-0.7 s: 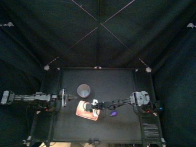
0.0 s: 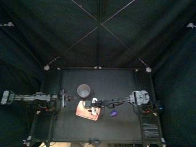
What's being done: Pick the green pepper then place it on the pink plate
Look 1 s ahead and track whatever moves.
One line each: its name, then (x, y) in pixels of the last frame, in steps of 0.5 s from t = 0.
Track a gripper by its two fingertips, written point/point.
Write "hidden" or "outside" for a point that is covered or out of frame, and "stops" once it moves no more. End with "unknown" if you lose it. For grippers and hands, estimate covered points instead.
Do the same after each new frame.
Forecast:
right gripper: (88, 110)/(88, 103) (92, 107)/(91, 100) (102, 103)/(101, 96)

